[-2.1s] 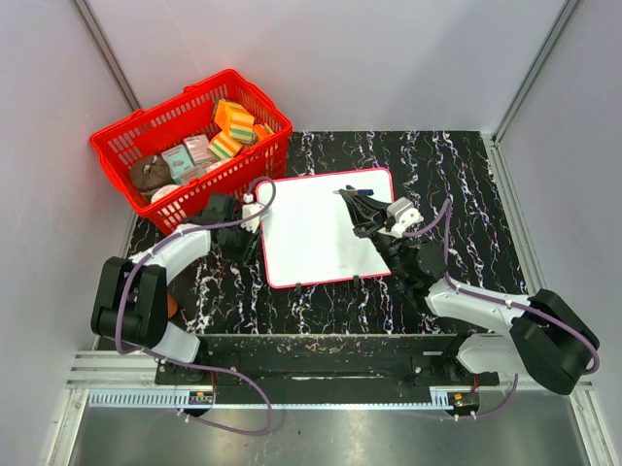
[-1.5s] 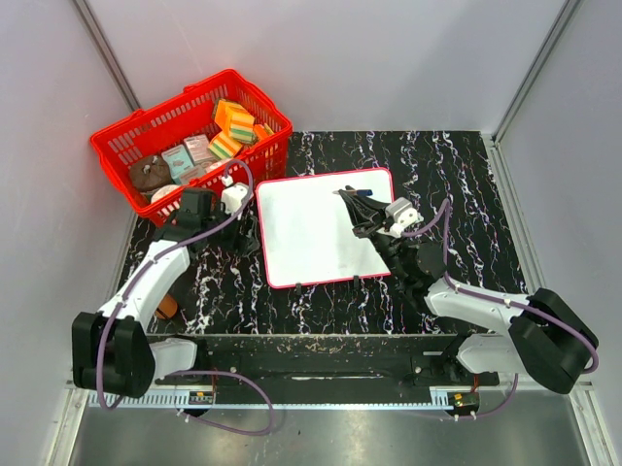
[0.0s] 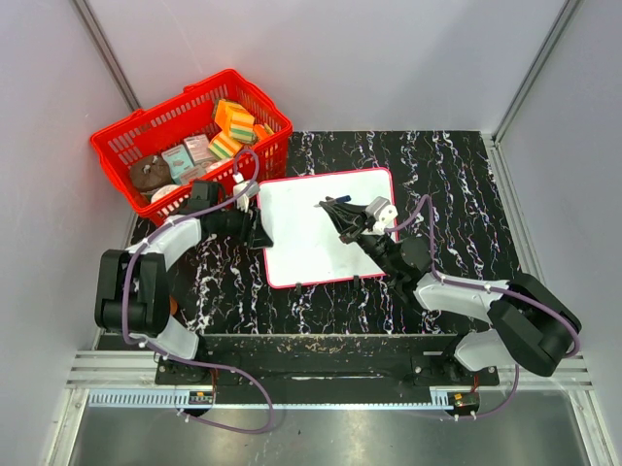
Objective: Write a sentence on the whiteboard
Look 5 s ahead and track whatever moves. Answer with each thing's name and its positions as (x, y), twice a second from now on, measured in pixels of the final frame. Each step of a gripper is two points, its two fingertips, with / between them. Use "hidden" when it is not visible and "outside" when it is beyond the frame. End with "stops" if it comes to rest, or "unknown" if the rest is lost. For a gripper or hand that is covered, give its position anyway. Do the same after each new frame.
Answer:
blue marker: (333, 202) (328, 202) (309, 200) (296, 198) (293, 199) (291, 200) (293, 204) stops
robot's right gripper: (325, 198)/(325, 198) (323, 198)/(323, 198) (309, 200)/(309, 200) (285, 195)/(285, 195) (286, 195)/(286, 195) (286, 196)/(286, 196) (290, 203)/(290, 203) (290, 201)/(290, 201) (291, 196)/(291, 196) (292, 200)/(292, 200) (293, 204)/(293, 204)

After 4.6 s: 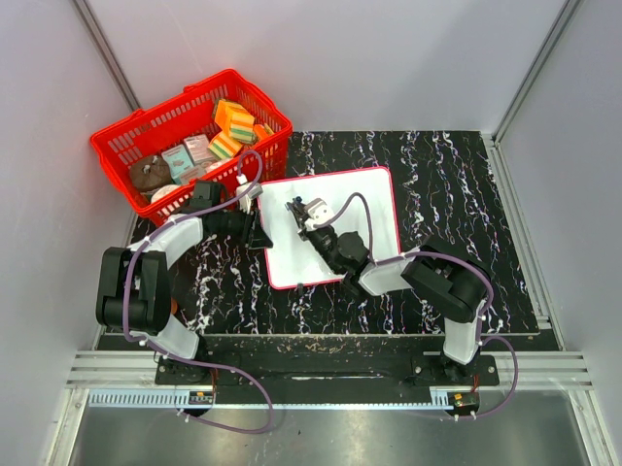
blue marker: (294, 203) (296, 207) (298, 211) (301, 206) (305, 197) (310, 204) (314, 215) (309, 204) (311, 204) (313, 206) (310, 203)
robot's right gripper: (292, 200)/(292, 200) (293, 205)/(293, 205) (295, 209)/(295, 209) (298, 216)/(298, 216) (302, 193)/(302, 193) (306, 203)/(306, 203) (310, 214)/(310, 214) (305, 203)/(305, 203) (305, 202)/(305, 202) (310, 205)/(310, 205) (305, 200)/(305, 200)

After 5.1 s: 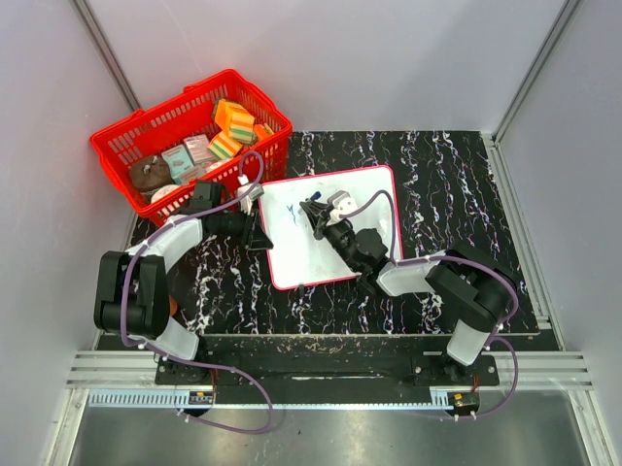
blue marker: (309, 202) (311, 203) (312, 205) (314, 206) (316, 202) (318, 201) (321, 200) (323, 197) (321, 198) stops
robot's right gripper: (306, 200)/(306, 200) (306, 201)/(306, 201) (307, 204)/(307, 204) (310, 206)/(310, 206) (311, 199)/(311, 199) (307, 201)/(307, 201) (317, 197)/(317, 197) (319, 194)/(319, 194) (316, 197)/(316, 197) stops

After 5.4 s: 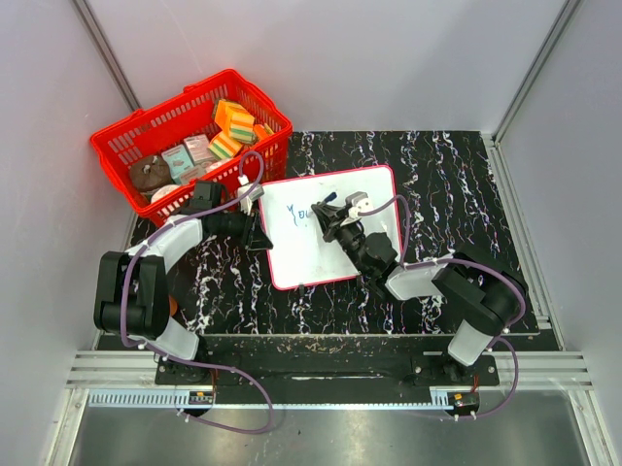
blue marker: (323, 204) (325, 201) (326, 200) (329, 203) (332, 207) (337, 195) (338, 193) (335, 197) (336, 201) stops
robot's right gripper: (317, 203)/(317, 203) (320, 201)/(320, 201) (320, 198)/(320, 198) (321, 200)/(321, 200) (325, 205)/(325, 205) (333, 191)/(333, 191) (332, 191)/(332, 191) (331, 196)/(331, 196) stops

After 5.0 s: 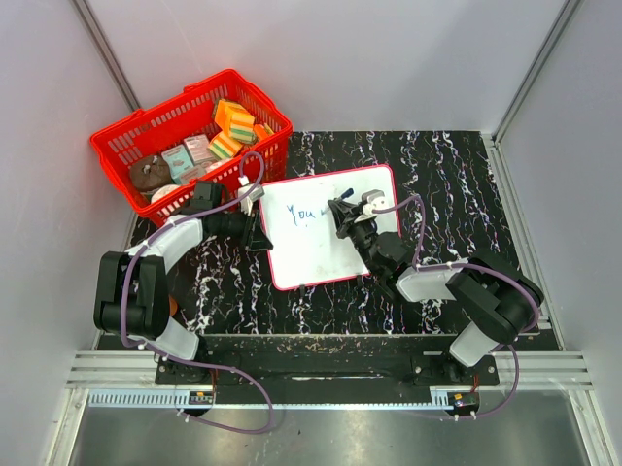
blue marker: (338, 201) (340, 199) (341, 198) (342, 199) (343, 200) (345, 200) (348, 199) (351, 199) (351, 196) stops
robot's right gripper: (334, 199)/(334, 199) (336, 196)/(336, 196) (337, 197)/(337, 197) (337, 199)/(337, 199) (338, 198)/(338, 198) (339, 197)/(339, 197) (340, 200)/(340, 200) (348, 198)/(348, 198) (345, 192)/(345, 192) stops

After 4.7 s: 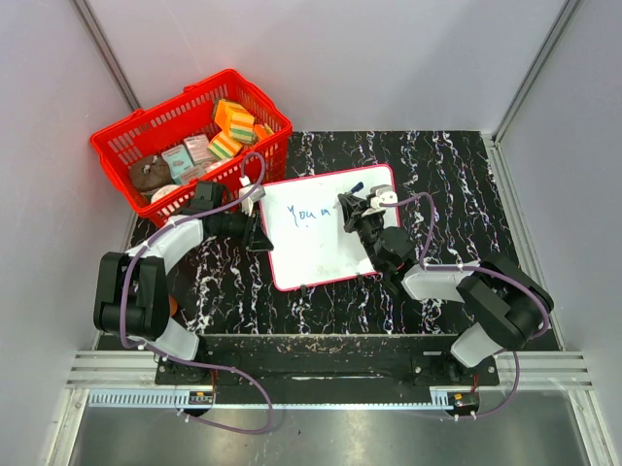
blue marker: (348, 195) (346, 197) (348, 198) (349, 197) (351, 198) (354, 199) (354, 194) (353, 191) (354, 191) (359, 191) (361, 193)
robot's right gripper: (344, 194)/(344, 194) (342, 197)/(342, 197) (344, 198)/(344, 198) (346, 195)/(346, 195) (347, 197)/(347, 197) (350, 200)/(350, 200) (349, 190)/(349, 190) (350, 191)/(350, 191) (350, 191)/(350, 191) (355, 190)/(355, 190) (359, 192)/(359, 192)

